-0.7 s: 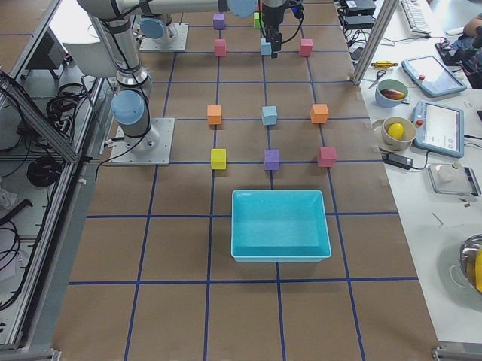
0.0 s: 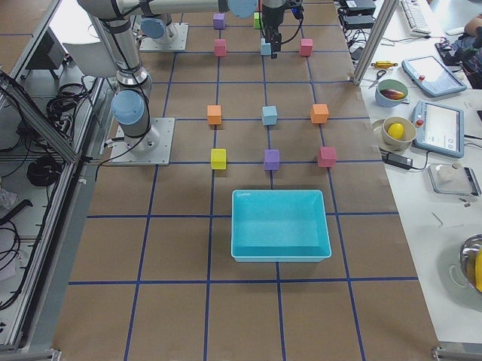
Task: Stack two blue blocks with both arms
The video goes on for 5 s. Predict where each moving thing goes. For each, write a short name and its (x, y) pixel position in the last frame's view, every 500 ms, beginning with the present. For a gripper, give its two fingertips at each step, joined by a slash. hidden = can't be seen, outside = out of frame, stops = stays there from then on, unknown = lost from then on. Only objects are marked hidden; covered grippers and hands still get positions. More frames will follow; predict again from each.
light blue block: (270, 115) (270, 115) (270, 115) (270, 115) (270, 115) (268, 113) (258, 100) (248, 84) (243, 77) stops
right gripper: (274, 59)/(274, 50) (274, 60)/(274, 51) (274, 68)/(273, 59) (274, 95)/(274, 84) (275, 122)/(274, 110) (271, 118)/(270, 108) (261, 104)/(260, 95) (250, 88)/(249, 80) (250, 77)/(250, 69) (259, 68)/(259, 60) (268, 60)/(268, 52)

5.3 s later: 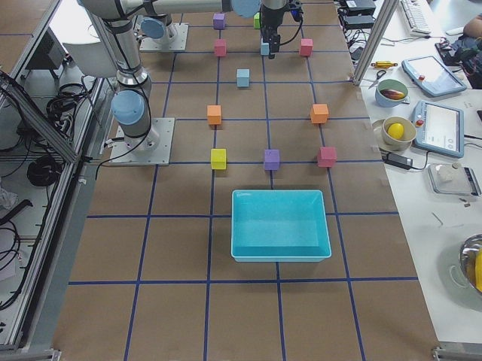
light blue block: (267, 47) (267, 47) (267, 47) (264, 46) (258, 51) (249, 60) (246, 64) (244, 68) stops
left gripper: (269, 50)/(269, 42) (268, 49)/(268, 42) (268, 49)/(268, 43) (266, 47)/(266, 42) (260, 52)/(260, 47) (251, 62)/(251, 57) (248, 66)/(248, 60) (246, 69)/(246, 63) (246, 69)/(246, 62) (247, 68)/(247, 60) outside

